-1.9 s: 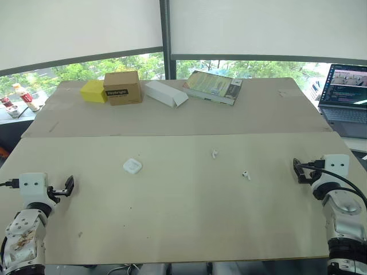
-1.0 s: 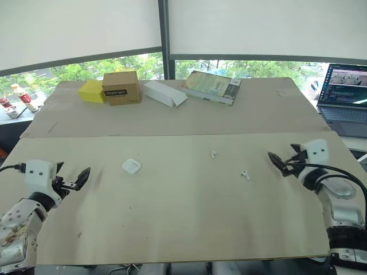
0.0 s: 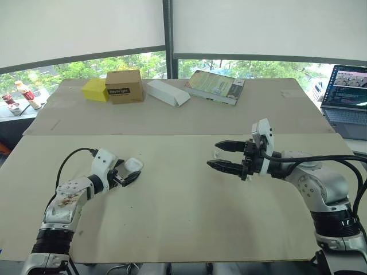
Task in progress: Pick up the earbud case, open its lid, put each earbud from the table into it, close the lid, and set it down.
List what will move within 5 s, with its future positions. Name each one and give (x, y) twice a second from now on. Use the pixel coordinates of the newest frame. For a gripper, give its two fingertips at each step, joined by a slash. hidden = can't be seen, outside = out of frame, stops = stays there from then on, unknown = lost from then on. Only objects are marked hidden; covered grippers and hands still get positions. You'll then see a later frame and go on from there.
white earbud case: (132, 166) (141, 137) (156, 126) (174, 136) (177, 136) (179, 133) (203, 137) (193, 145) (188, 147) (188, 146) (188, 140)
left gripper: (141, 171)/(124, 160) (149, 144)/(136, 128) (162, 136)/(154, 115) (175, 146)/(174, 123) (179, 147)/(178, 124) (184, 148)/(178, 119) (182, 140)/(176, 117) (182, 149)/(180, 132) (186, 150)/(185, 134) (187, 150)/(186, 139) (188, 146)/(185, 136)
right gripper: (206, 163)/(214, 145) (201, 155)/(211, 141) (186, 150)/(196, 138) (166, 147)/(175, 136) (168, 142)/(175, 136) (171, 140)/(177, 135) (197, 142)/(204, 135) (188, 150)/(194, 141) (185, 152)/(190, 142) (185, 152)/(190, 142) (188, 152)/(192, 133)

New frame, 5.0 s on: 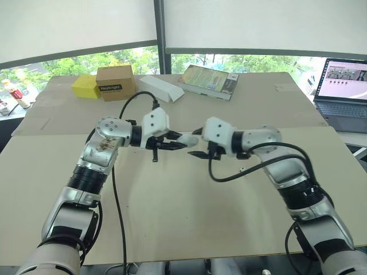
white earbud case: (188, 140) (183, 129) (185, 138) (170, 119) (158, 117) (160, 111) (163, 109) (168, 115) (171, 121) stops
white earbud: hidden hidden (214, 154) (214, 154) (214, 154) (206, 153) hidden hidden hidden (308, 191) hidden
left gripper: (188, 146)/(185, 136) (186, 133)/(181, 128) (188, 145)/(183, 139) (174, 126)/(166, 121) (165, 124)/(156, 120) (166, 118)/(157, 115) (170, 117)/(160, 114) (175, 123)/(165, 119) (177, 129)/(168, 125) stops
right gripper: (188, 152)/(192, 133) (189, 139)/(202, 117) (188, 131)/(203, 111) (208, 124)/(227, 115) (202, 155)/(214, 150) (197, 154)/(204, 150) (220, 140)/(225, 136) (256, 153)/(259, 148) (289, 181)/(290, 176) (306, 195)/(306, 187) (308, 197)/(308, 188)

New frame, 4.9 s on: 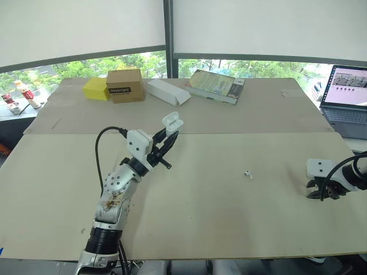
white earbud case: (173, 123) (173, 123) (173, 123) (173, 123) (173, 124) (176, 125) (178, 123) (180, 119) (183, 117) (179, 119) (180, 119)
white earbud: hidden hidden hidden hidden (315, 195) hidden (209, 109) (209, 107) (210, 107) (215, 123) (209, 124)
left gripper: (179, 131)/(169, 127) (179, 131)/(169, 127) (179, 131)/(169, 127) (179, 131)/(169, 127) (179, 131)/(169, 128) (182, 132)/(172, 128) (184, 130)/(174, 127) (186, 126)/(176, 123) (188, 124)/(179, 120) (185, 126)/(175, 122) (185, 127)/(176, 123)
right gripper: (306, 197)/(306, 187) (313, 197)/(314, 192) (310, 199)/(313, 194) (311, 199)/(314, 192) (312, 199)/(315, 193) (278, 179)/(281, 174) (225, 135)/(229, 128) (204, 110)/(210, 105) (205, 110)/(212, 105) (210, 126)/(214, 119) (205, 126)/(209, 120)

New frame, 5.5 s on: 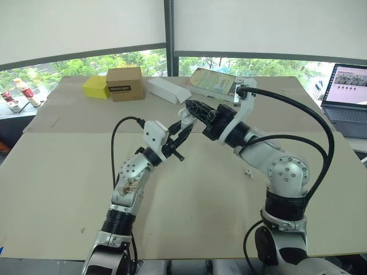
white earbud case: (188, 116) (189, 115) (189, 115) (189, 115) (189, 116) (182, 119) (176, 121) (171, 123) stops
white earbud: (188, 105) (183, 111) hidden hidden hidden hidden hidden (170, 125) stops
white earbud: (247, 175) (247, 175) (247, 175) (247, 175) (247, 175) (247, 175) (247, 175) (247, 175) (251, 170) (278, 170) (293, 179)
left gripper: (193, 124)/(183, 120) (194, 123)/(184, 118) (194, 123)/(184, 119) (194, 123)/(184, 119) (193, 125)/(184, 120) (187, 127)/(178, 122) (181, 129)/(171, 124) (177, 130)/(166, 126) stops
right gripper: (185, 101)/(190, 101) (181, 107)/(186, 106) (183, 110)/(189, 109) (183, 110)/(189, 109) (179, 110)/(193, 111) (201, 133)/(214, 131) (222, 156)/(235, 151) (239, 175)/(252, 168) (246, 170)/(252, 167) (274, 174)/(278, 167) (289, 183)/(293, 175)

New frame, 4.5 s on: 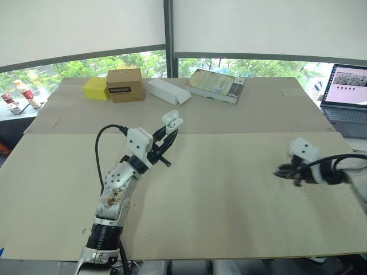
white earbud case: (173, 122) (171, 124) (169, 125) (168, 126) (168, 126) (169, 126) (172, 126) (174, 125) (179, 123) (186, 120) (189, 120)
white earbud: (172, 124) (170, 126) (168, 127) (167, 128) (167, 129) (168, 129) (170, 128) (173, 128) (177, 125) (184, 122) (186, 121)
white earbud: (278, 170) (293, 179) (308, 188) (318, 193) (319, 194) (313, 191) (283, 170) (252, 150) (218, 125) (194, 109) (195, 115)
left gripper: (178, 129)/(168, 125) (177, 130)/(166, 127) (175, 132)/(165, 129) (174, 133)/(164, 129) (174, 133)/(164, 129) (175, 133)/(165, 129) (178, 133)/(168, 129) (180, 132)/(170, 129) (185, 131)/(175, 127) (192, 128)/(183, 124) (195, 128)/(186, 123)
right gripper: (274, 174)/(278, 167) (289, 183)/(293, 175) (305, 192)/(307, 183) (315, 198)/(317, 189) (316, 198)/(319, 190) (311, 195)/(314, 187) (280, 174)/(283, 167) (249, 153)/(253, 147) (213, 127)/(218, 122) (190, 109)/(196, 105) (190, 115)/(199, 109)

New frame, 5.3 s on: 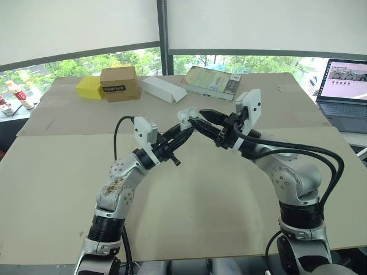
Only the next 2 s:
white earbud case: (189, 119) (194, 129) (198, 146) (194, 154) (184, 160)
white earbud: (186, 121) (192, 130) hidden hidden hidden
white earbud: (193, 117) (200, 128) hidden hidden hidden
left gripper: (194, 127)/(185, 123) (198, 137)/(190, 131) (200, 152)/(193, 144) (196, 158)/(190, 152) (188, 161)/(183, 159)
right gripper: (188, 119)/(199, 111) (209, 130)/(215, 126) (196, 132)/(201, 130) (199, 148)/(205, 138) (208, 170)/(216, 149)

